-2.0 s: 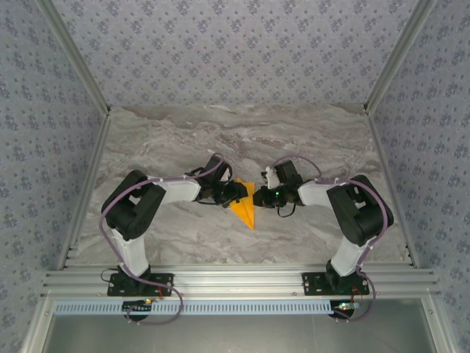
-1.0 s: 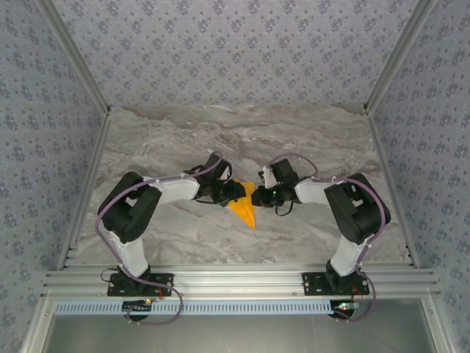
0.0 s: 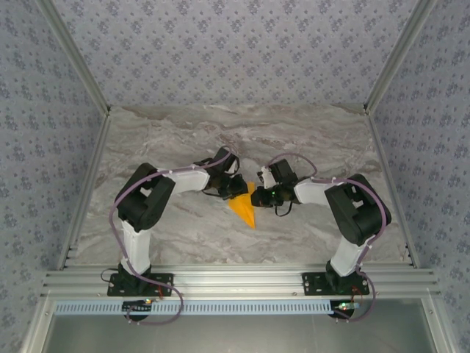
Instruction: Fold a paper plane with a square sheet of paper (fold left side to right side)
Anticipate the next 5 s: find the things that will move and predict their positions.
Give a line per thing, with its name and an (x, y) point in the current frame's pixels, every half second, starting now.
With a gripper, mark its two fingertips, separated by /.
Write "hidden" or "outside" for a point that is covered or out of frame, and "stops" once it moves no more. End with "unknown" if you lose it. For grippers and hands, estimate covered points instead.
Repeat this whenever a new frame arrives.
robot's right gripper: (251, 203)/(252, 203) (252, 204)/(256, 204) (242, 206)/(246, 206) (241, 218)/(245, 218) (241, 222)/(245, 221) (242, 223)/(245, 223) (243, 227)/(246, 227) (244, 230)/(247, 230) (247, 232)/(248, 232) (248, 235)/(249, 234) (251, 241)/(252, 240)

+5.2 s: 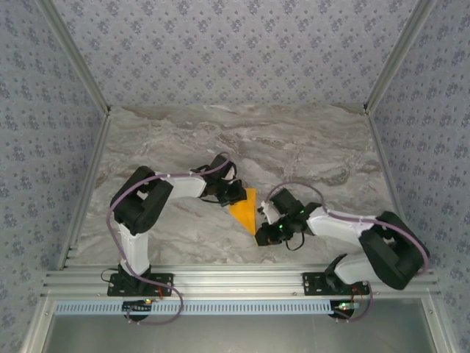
robot's left gripper: (244, 200)/(245, 200) (245, 200)/(245, 200) (244, 200)/(246, 199) (244, 203)/(244, 203) (250, 214)/(250, 214) (247, 214)/(247, 214) (240, 202)/(240, 202) (237, 194)/(237, 194) (231, 183)/(231, 183) (211, 174)/(218, 170) (229, 199)/(236, 196)
robot's right gripper: (256, 243)/(257, 243) (252, 223)/(253, 224) (251, 226)/(252, 226) (252, 226)/(252, 226) (252, 227)/(252, 227) (252, 227)/(252, 227) (251, 228)/(251, 228) (251, 228)/(251, 228) (250, 228)/(250, 228) (247, 223)/(256, 221) (255, 213)/(269, 210)

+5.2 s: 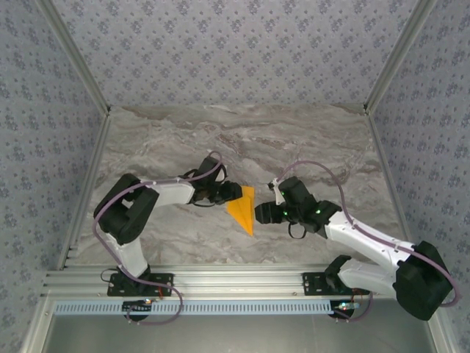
orange folded paper: (242, 207) (242, 207) (243, 187) (239, 178) (236, 180) (246, 185) (261, 190) (258, 202) (258, 205) stops
robot's left gripper: (234, 198)/(241, 195) (241, 192)/(246, 190) (246, 172)/(246, 172) (242, 154)/(242, 154) (235, 158)/(235, 158) (230, 167)/(236, 164) (184, 176)/(200, 172) (160, 184)/(180, 179) (169, 184)/(188, 177) (220, 198)/(235, 193) (245, 196)/(255, 192)
robot's right gripper: (256, 213)/(270, 210) (264, 216)/(279, 213) (265, 204)/(276, 207) (251, 199)/(256, 199) (238, 193)/(239, 192) (244, 194)/(244, 194) (263, 199)/(263, 199) (262, 206)/(262, 206) (241, 229)/(256, 213) (261, 200)/(282, 197) (266, 196)/(285, 195)

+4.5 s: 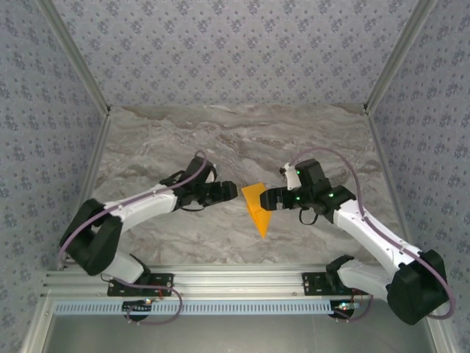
orange folded paper: (258, 205) (260, 206) (255, 200) (251, 195) (251, 198) (252, 200) (253, 204) stops
robot's left gripper: (220, 198)/(235, 193) (245, 196)/(255, 192) (243, 190)/(243, 190) (242, 182)/(242, 182) (242, 183)/(242, 183) (230, 188)/(240, 187) (232, 199)/(246, 205) (254, 216)/(269, 225) (254, 215)/(269, 222) (248, 220)/(263, 228) (252, 219)/(267, 228)
robot's right gripper: (261, 200)/(282, 197) (266, 196)/(285, 195) (273, 191)/(282, 194) (260, 190)/(264, 190) (256, 191)/(257, 191) (260, 196)/(260, 196) (263, 202)/(263, 202) stops

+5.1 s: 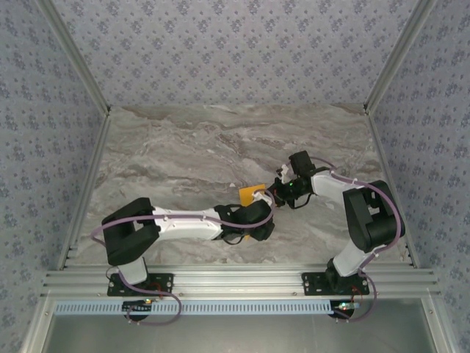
orange folded paper: (254, 207) (254, 207) (254, 207) (257, 206) (261, 204) (264, 204) (266, 206) (268, 207) stops
robot's left gripper: (253, 218)/(268, 226) (249, 218)/(262, 225) (252, 219)/(260, 223) (254, 221)/(257, 223) (259, 218)/(260, 219) (263, 217)/(264, 217) (266, 217)/(266, 217) stops
robot's right gripper: (262, 202)/(262, 202) (262, 202)/(262, 202) (261, 202)/(261, 202) (260, 201)/(262, 202) (270, 178)/(283, 187) (267, 183)/(279, 196) (264, 185)/(276, 198) (262, 186)/(275, 199) (261, 189)/(276, 200) (260, 188)/(276, 198) (265, 194)/(275, 200)

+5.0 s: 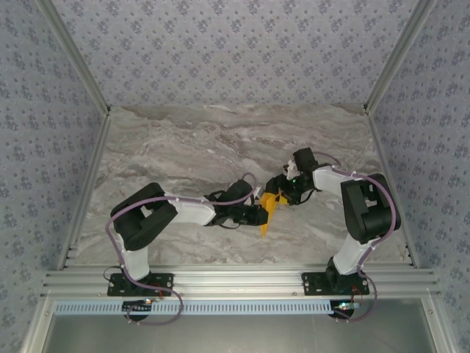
robot's left gripper: (265, 219)/(268, 219) (268, 224)/(279, 228) (264, 220)/(277, 228) (262, 220)/(274, 227) (265, 219)/(276, 226) (265, 222)/(273, 227) (268, 224)/(270, 225) (266, 225)/(266, 225) (263, 222)/(264, 223) (262, 219)/(263, 219) (264, 217)/(264, 217)
robot's right gripper: (265, 193)/(275, 200) (268, 197)/(274, 201) (268, 197)/(274, 201) (268, 198)/(274, 202) (268, 198)/(274, 202) (267, 199)/(273, 202) (266, 198)/(272, 202) (269, 181)/(280, 189) (291, 184)/(294, 187) (278, 194)/(278, 194) (271, 194)/(271, 194)

